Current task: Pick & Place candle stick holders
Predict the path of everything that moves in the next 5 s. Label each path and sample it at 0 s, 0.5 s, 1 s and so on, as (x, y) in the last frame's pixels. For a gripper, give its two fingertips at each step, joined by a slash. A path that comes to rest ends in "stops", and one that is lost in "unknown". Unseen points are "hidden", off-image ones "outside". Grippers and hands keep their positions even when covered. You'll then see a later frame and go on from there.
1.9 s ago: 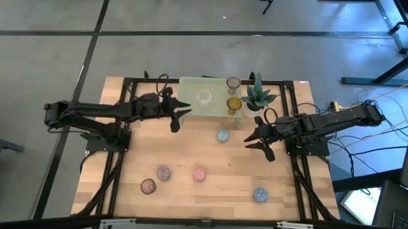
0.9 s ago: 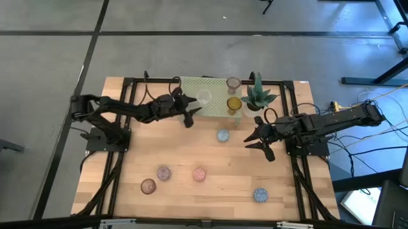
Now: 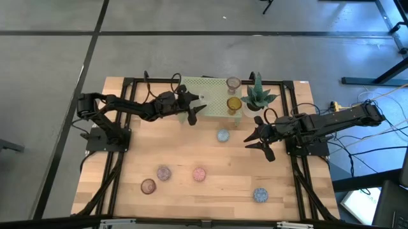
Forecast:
clear glass candle holder: (203, 99) (203, 102) (203, 102) (204, 103) (205, 106) (206, 106) (207, 107) (208, 109) (209, 117) (211, 127) (211, 129)
robot's left gripper: (204, 97)/(207, 105) (202, 99)/(205, 107) (201, 102)/(203, 107) (202, 102)/(204, 107) (204, 103)/(206, 110) (204, 105)/(206, 111) (205, 106)/(207, 112) (205, 107)/(207, 114) (207, 113)/(208, 119) (208, 125)/(208, 132) (208, 126)/(209, 133)
robot's right gripper: (245, 147)/(244, 142) (245, 147)/(244, 142) (245, 147)/(243, 142) (245, 147)/(243, 142) (245, 147)/(243, 142) (243, 141)/(243, 136) (241, 138)/(241, 133) (227, 138)/(229, 130) (222, 135)/(224, 127) (219, 135)/(221, 127) (219, 138)/(219, 132)

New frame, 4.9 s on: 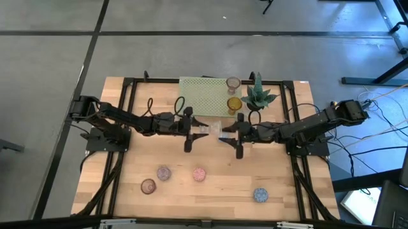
clear glass candle holder: (211, 129) (211, 129) (210, 131) (211, 140) (215, 146) (215, 146) (214, 145) (213, 145) (212, 144) stops
robot's left gripper: (208, 126)/(209, 133) (209, 127)/(209, 135) (208, 130)/(208, 138) (204, 135)/(204, 143) (204, 134)/(205, 142) (209, 138)/(209, 146) (209, 141)/(209, 148) (208, 143)/(208, 151) (210, 143)/(210, 152) (211, 143)/(212, 150) (211, 144)/(212, 149)
robot's right gripper: (219, 138)/(219, 130) (219, 135)/(219, 133) (219, 136)/(219, 136) (220, 145)/(220, 144) (224, 148)/(224, 147) (221, 147)/(221, 146) (219, 149)/(218, 148) (217, 147)/(217, 146) (216, 145)/(215, 144) stops

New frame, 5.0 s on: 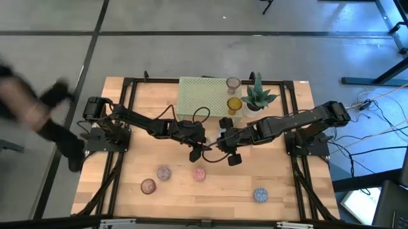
clear glass candle holder: (210, 142) (210, 139) (209, 118) (210, 98) (213, 89) stops
robot's left gripper: (211, 144)/(212, 149) (212, 141)/(212, 146) (210, 113)/(212, 119) (214, 93)/(217, 98) (220, 86)/(222, 91) (217, 86)/(220, 90) (218, 87)/(220, 92) (217, 85)/(220, 92) (216, 88)/(220, 94) (214, 86)/(219, 93) (209, 93)/(213, 101)
robot's right gripper: (217, 146)/(216, 143) (220, 145)/(219, 138) (233, 150)/(233, 143) (244, 144)/(243, 136) (247, 141)/(247, 134) stops

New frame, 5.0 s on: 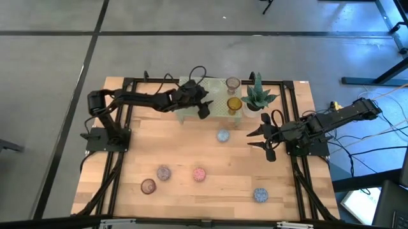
robot's left gripper: (209, 93)/(213, 101) (207, 92)/(210, 98) (208, 93)/(208, 93) (211, 93)/(211, 93) (212, 92)/(212, 92) (213, 91)/(213, 91) (202, 101)/(202, 101) (183, 141)/(183, 141) (181, 153)/(181, 155) (183, 150)/(182, 156) (161, 145)/(160, 151)
robot's right gripper: (248, 144)/(247, 137) (248, 144)/(247, 137) (248, 144)/(247, 136) (248, 144)/(247, 136) (248, 144)/(247, 136) (248, 144)/(247, 136) (247, 144)/(247, 136) (242, 144)/(242, 137) (229, 140)/(229, 132) (228, 134)/(228, 126) (227, 134)/(228, 126)

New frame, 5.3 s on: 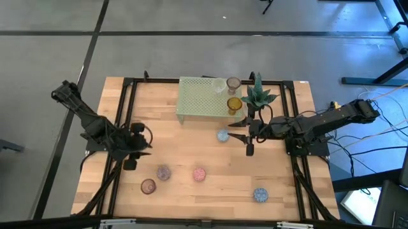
brownish pink glass candle holder: (149, 186) (149, 186) (149, 186) (150, 188) (151, 189) (151, 189) (152, 188) (153, 188) (154, 189) (156, 188) (162, 186)
robot's left gripper: (152, 148)/(151, 154) (144, 163)/(142, 169) (147, 176)/(144, 181) (150, 179)/(147, 184) (152, 180)/(150, 184) (149, 184)/(147, 188) (151, 183)/(148, 188) (155, 178)/(153, 183) (155, 178)/(152, 186) (161, 185)/(158, 194) (167, 186)/(165, 195)

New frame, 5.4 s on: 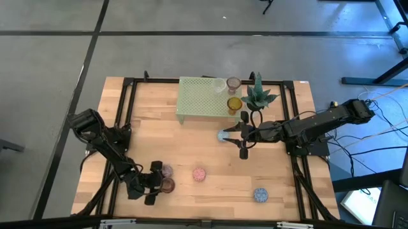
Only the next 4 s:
brownish pink glass candle holder: (166, 185) (174, 177) (176, 175) (176, 174) (177, 173) (177, 170) (180, 168) (184, 165) (190, 151)
purple patterned candle tin: (166, 171) (170, 165) (172, 163) (173, 162) (173, 161) (174, 158) stops
robot's left gripper: (172, 182)/(170, 190) (177, 175)/(177, 180) (178, 172)/(178, 180) (178, 172)/(178, 180) (178, 171)/(179, 179) (182, 168)/(182, 176) (184, 167)/(184, 173) (187, 163)/(187, 168) (195, 148)/(196, 153)
robot's right gripper: (223, 139)/(223, 131) (223, 141)/(223, 134) (220, 151)/(219, 144) (210, 161)/(209, 158) (198, 167)/(198, 166) (196, 172)/(196, 171) (196, 172)/(196, 171) (196, 172)/(196, 171) (210, 166)/(210, 166)

